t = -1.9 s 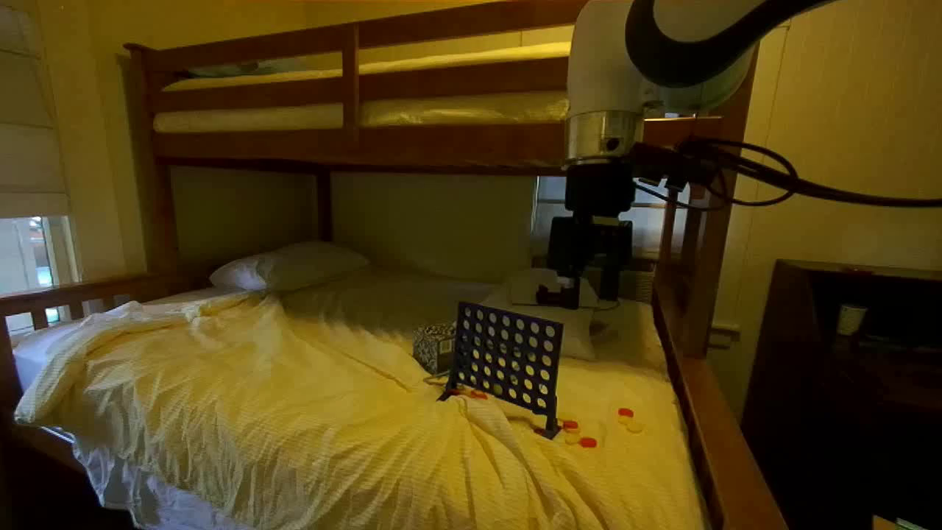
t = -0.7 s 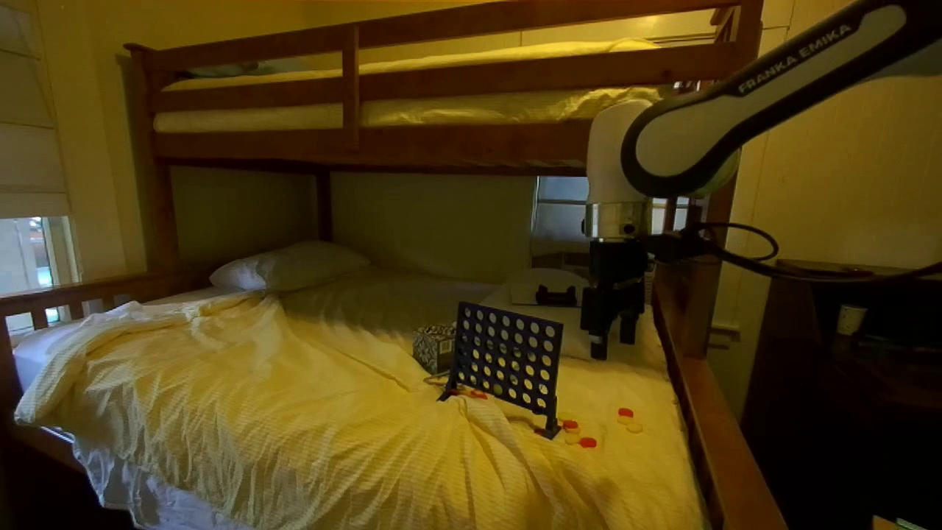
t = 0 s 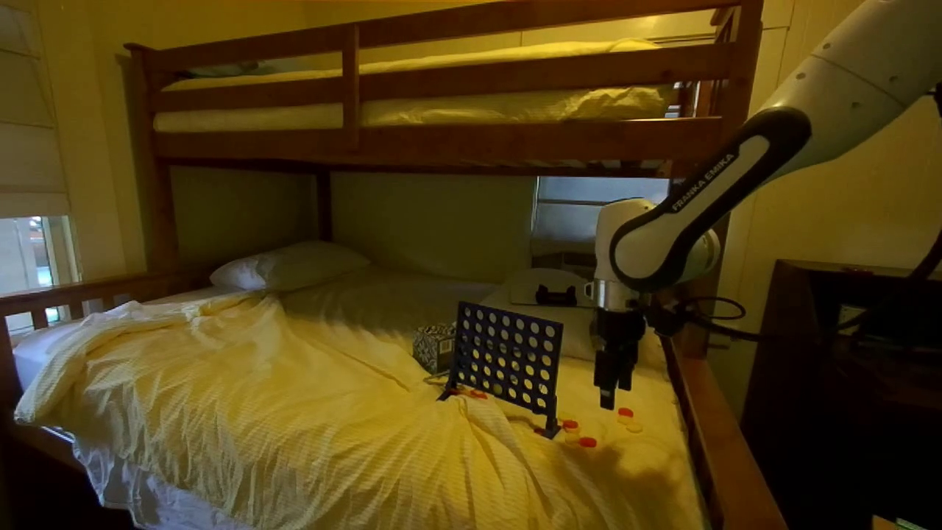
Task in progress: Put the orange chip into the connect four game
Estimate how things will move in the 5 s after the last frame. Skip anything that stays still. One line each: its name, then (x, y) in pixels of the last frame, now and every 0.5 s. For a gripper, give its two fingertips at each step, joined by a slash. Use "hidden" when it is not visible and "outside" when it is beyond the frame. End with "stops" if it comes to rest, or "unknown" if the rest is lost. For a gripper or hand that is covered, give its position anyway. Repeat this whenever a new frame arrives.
gripper: (624, 390)/(608, 407) (627, 403)/(612, 421) (627, 413)/(615, 433) (616, 424)/(610, 445) (595, 428)/(592, 448) (585, 441)/(584, 451) (585, 442)/(584, 450) (588, 439)/(586, 447) (595, 437)/(589, 446) (600, 435)/(591, 445) (606, 432)/(593, 445)

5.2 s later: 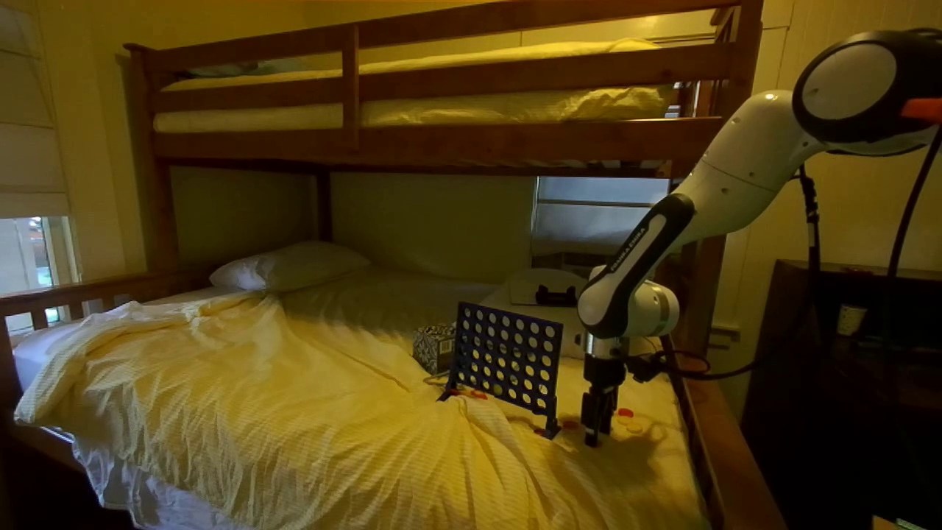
gripper: (605, 433)/(592, 445) (598, 433)/(586, 445) (595, 436)/(584, 450) (596, 437)/(587, 453) (592, 438)/(584, 455) (590, 441)/(583, 455) (589, 440)/(583, 451) (588, 438)/(582, 449) stops

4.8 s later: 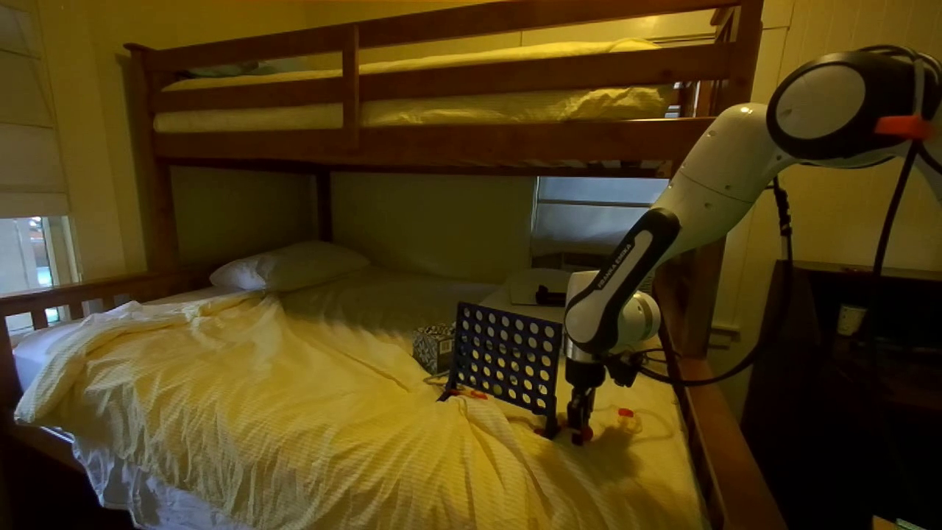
orange chip: (584, 434) (584, 434) (585, 433) (586, 433) (586, 434) (598, 430) (613, 402) (622, 356) (618, 323) (609, 310) (602, 302)
gripper: (582, 434)/(578, 443) (581, 433)/(577, 440) (581, 433)/(578, 439) (584, 431)/(581, 436) (583, 432)/(582, 434) (591, 433)/(590, 434) (614, 403)/(613, 405) (618, 354)/(617, 355) (614, 313)/(613, 314) (598, 295)/(597, 296) (598, 296)/(597, 296)

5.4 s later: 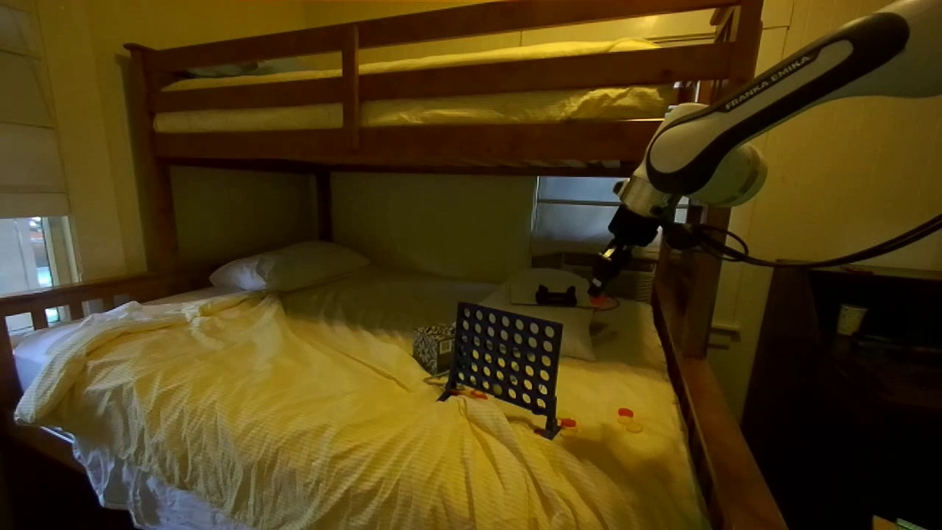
orange chip: (601, 302) (590, 304) (578, 306) (569, 308) (564, 309) (561, 313) (558, 316) (556, 317) (546, 368) (540, 404) (540, 405)
gripper: (594, 295)/(593, 295) (586, 302)/(584, 303) (574, 302)/(573, 302) (566, 305)/(565, 305) (561, 307)/(560, 308) (559, 311)/(558, 311) (556, 313)/(555, 313) (555, 315)/(554, 316) (555, 314)/(549, 316) (561, 308)/(546, 311) (573, 295)/(553, 297)

